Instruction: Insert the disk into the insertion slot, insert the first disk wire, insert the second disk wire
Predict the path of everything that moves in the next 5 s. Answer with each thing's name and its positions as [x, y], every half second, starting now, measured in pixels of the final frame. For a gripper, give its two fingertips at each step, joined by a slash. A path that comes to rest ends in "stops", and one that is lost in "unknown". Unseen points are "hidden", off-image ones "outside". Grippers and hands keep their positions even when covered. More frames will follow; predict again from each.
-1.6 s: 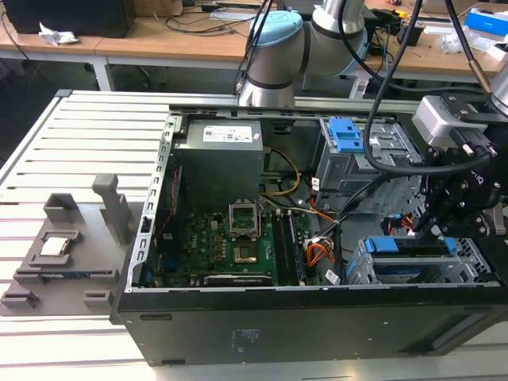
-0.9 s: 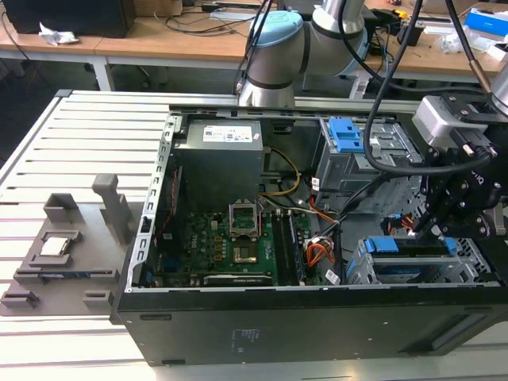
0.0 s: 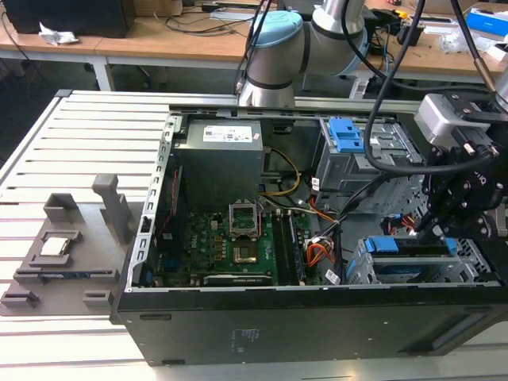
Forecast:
gripper: [426, 230]/[429, 235] [426, 230]/[428, 235] [425, 231]/[427, 236] [424, 234]/[427, 239] [424, 235]/[427, 240] [423, 233]/[428, 243] [429, 224]/[434, 235] [433, 219]/[439, 229] [437, 221]/[437, 221] stops

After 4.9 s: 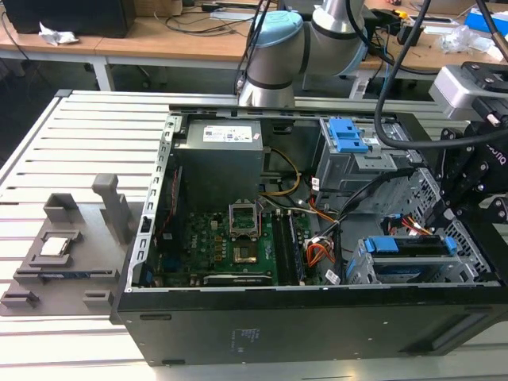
gripper: [438, 220]/[438, 220] [438, 219]/[438, 220] [438, 219]/[438, 220] [438, 219]/[438, 220] [432, 209]/[441, 227] [427, 209]/[436, 227] [414, 209]/[423, 228] [407, 209]/[415, 228] [401, 207]/[409, 225] [398, 205]/[407, 223] [395, 204]/[405, 221]

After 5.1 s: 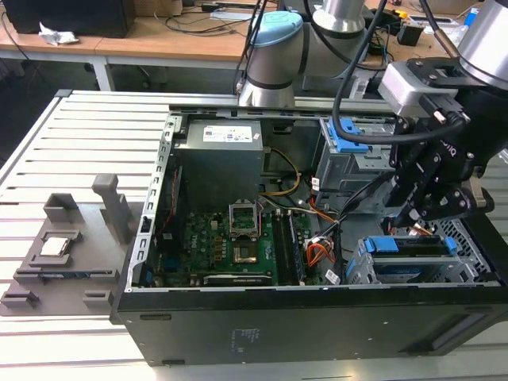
gripper: [395, 204]/[405, 221] [392, 207]/[402, 224] [388, 208]/[398, 225] [387, 212]/[398, 229] [388, 213]/[398, 229] [389, 216]/[396, 227] [390, 218]/[395, 225] [390, 218]/[395, 225] [389, 216]/[396, 228] [392, 221]/[399, 233] [393, 224]/[401, 235]

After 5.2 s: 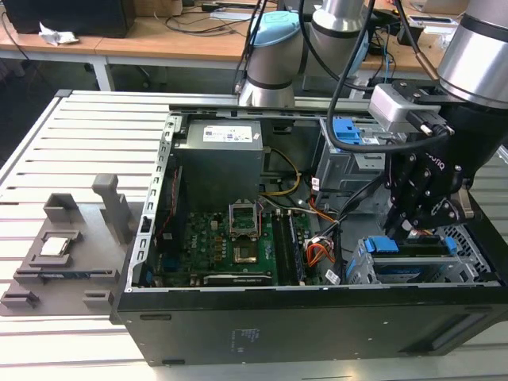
blue disk data cable: [390, 225] [390, 225] [390, 225] [391, 225] [390, 224] [390, 224] [393, 225] [399, 227] [401, 228] [403, 229] [405, 232]
gripper: [393, 224]/[401, 235] [396, 228]/[398, 231] [396, 228]/[398, 231] [397, 227]/[399, 229] [396, 225]/[397, 227] [395, 225]/[396, 227] [399, 225]/[401, 227] [405, 230]/[407, 232] [408, 229]/[409, 232] [410, 230]/[412, 233] [412, 232]/[414, 235]

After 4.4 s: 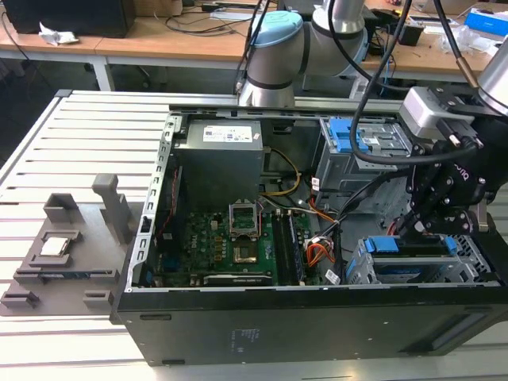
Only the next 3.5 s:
gripper: [410, 230]/[411, 233] [412, 232]/[413, 235] [412, 233]/[414, 236] [411, 234]/[413, 237] [411, 234]/[413, 238] [412, 229]/[416, 237] [420, 213]/[424, 220] [430, 201]/[430, 202]

